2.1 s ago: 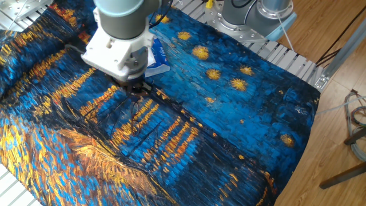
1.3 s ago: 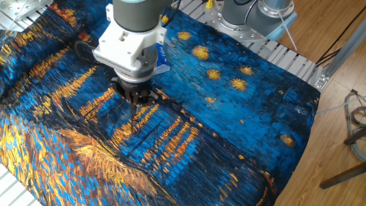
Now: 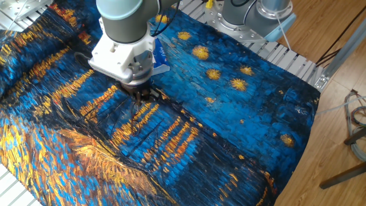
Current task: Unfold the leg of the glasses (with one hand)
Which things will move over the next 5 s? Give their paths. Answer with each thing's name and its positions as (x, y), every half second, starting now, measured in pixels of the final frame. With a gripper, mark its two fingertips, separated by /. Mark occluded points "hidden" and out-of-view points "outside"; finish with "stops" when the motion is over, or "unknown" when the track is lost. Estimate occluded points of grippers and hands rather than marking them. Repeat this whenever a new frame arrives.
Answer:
gripper: (140, 102)/(140, 102) (137, 93)/(137, 92) (136, 90)/(135, 90) (142, 97)/(136, 95) (146, 104)/(138, 103) (142, 110)/(132, 111) (139, 115)/(127, 118) (138, 113)/(127, 118) (139, 112)/(128, 117) (141, 112)/(130, 117) (142, 112)/(132, 117)

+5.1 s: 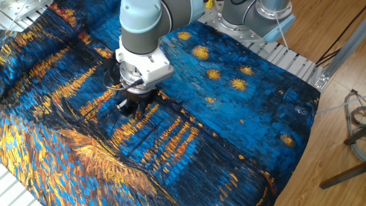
thin dark-framed glasses: (137, 117) (138, 117) (139, 117) (140, 117) (138, 112) (137, 107) (133, 98) (129, 88) (127, 84) stops
gripper: (142, 112)/(132, 117) (141, 113)/(134, 117) (140, 114)/(137, 116) (139, 113)/(139, 113) (139, 109)/(138, 109) (135, 100)/(134, 100) (129, 88)/(129, 88) (124, 77)/(124, 77) (122, 66)/(121, 66) (123, 61)/(123, 61) (125, 60)/(125, 60)

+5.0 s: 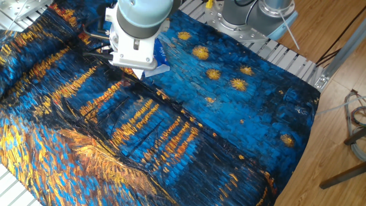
thin dark-framed glasses: (129, 84) (132, 88) (135, 95) (137, 98) (138, 101) (139, 103) (141, 104) (143, 105) (144, 105) stops
gripper: (125, 60)/(124, 60) (130, 65)/(129, 65) (133, 72)/(133, 72) (134, 76)/(134, 76) (136, 79)/(135, 79) (139, 83)/(135, 82) (140, 86)/(135, 85) (141, 87)/(134, 87) (141, 85)/(134, 85) (141, 79)/(134, 78) (135, 68)/(134, 68)

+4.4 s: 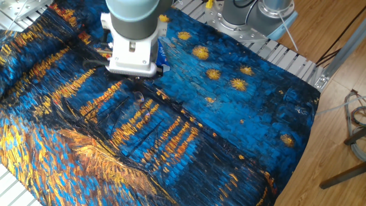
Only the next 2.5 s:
gripper: (141, 81)/(134, 81) (138, 71)/(135, 71) (127, 64)/(126, 64) (125, 67)/(125, 67) (128, 70)/(128, 70) (128, 72)/(128, 71)

